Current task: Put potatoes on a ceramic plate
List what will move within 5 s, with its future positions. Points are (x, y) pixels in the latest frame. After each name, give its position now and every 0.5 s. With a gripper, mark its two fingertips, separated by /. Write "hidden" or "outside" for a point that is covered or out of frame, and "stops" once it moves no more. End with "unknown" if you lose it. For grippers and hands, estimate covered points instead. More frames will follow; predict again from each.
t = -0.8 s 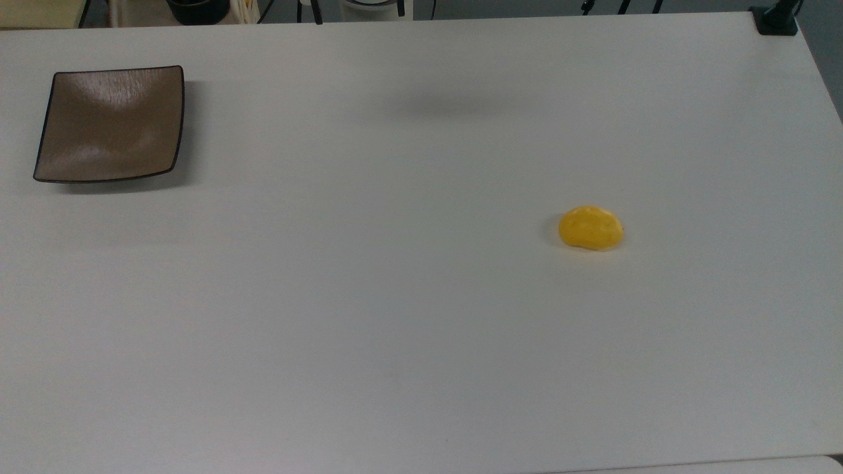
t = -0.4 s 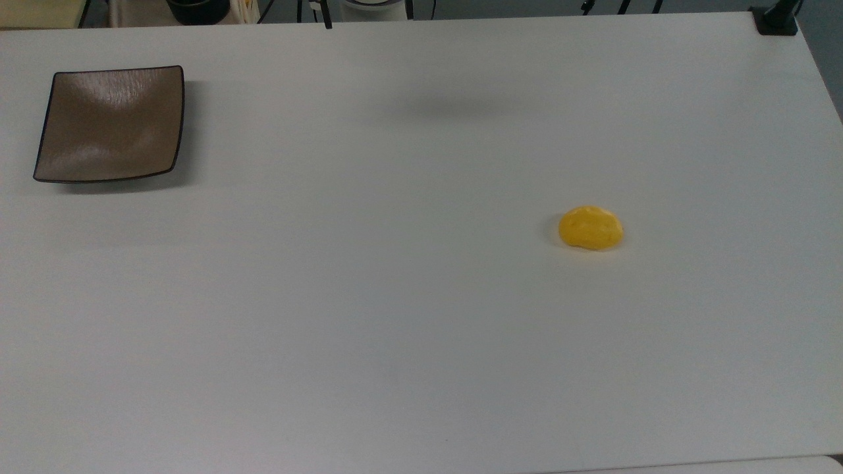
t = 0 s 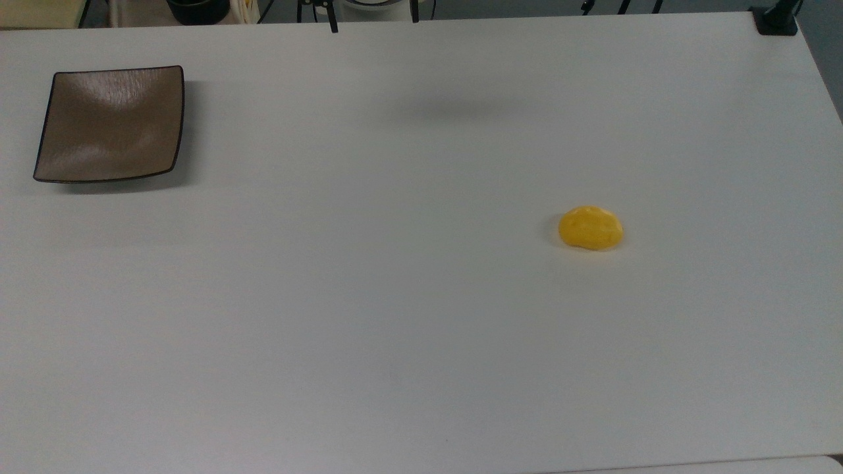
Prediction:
gripper: (338, 28)/(411, 19) (353, 44)/(423, 33) (392, 44)/(462, 39) (443, 44)/(512, 53) (503, 69)/(564, 94) (565, 104)/(610, 144) (599, 156)/(625, 203) (603, 189)/(622, 235) (598, 203)/(615, 249) (593, 220)/(604, 251) (591, 221)/(603, 252)

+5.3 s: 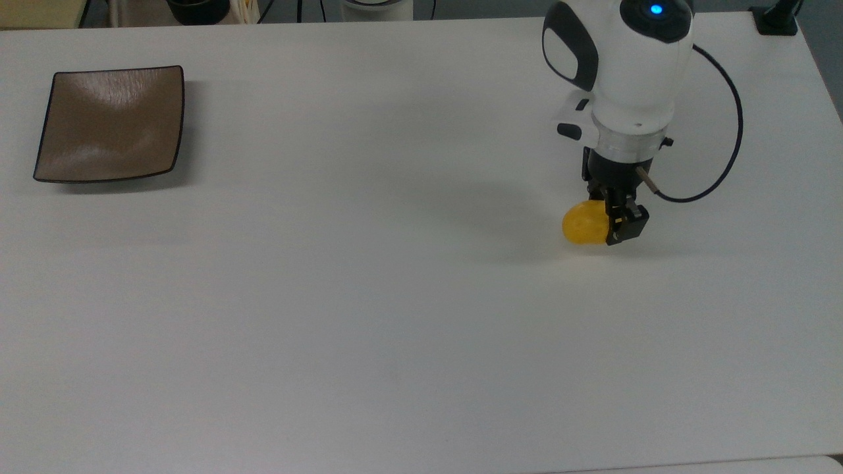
yellow potato: (593, 222) (566, 168) (503, 117) (374, 58) (251, 32) (154, 29) (125, 86) (119, 123) stops
gripper: (596, 211)/(613, 241) (565, 160)/(594, 187) (488, 109)/(533, 123) (352, 53)/(403, 54) (225, 33)/(276, 25) (130, 29)/(178, 19) (103, 88)/(147, 79) (99, 126)/(139, 117) (86, 127)/(144, 114) (93, 59)/(161, 49) outside

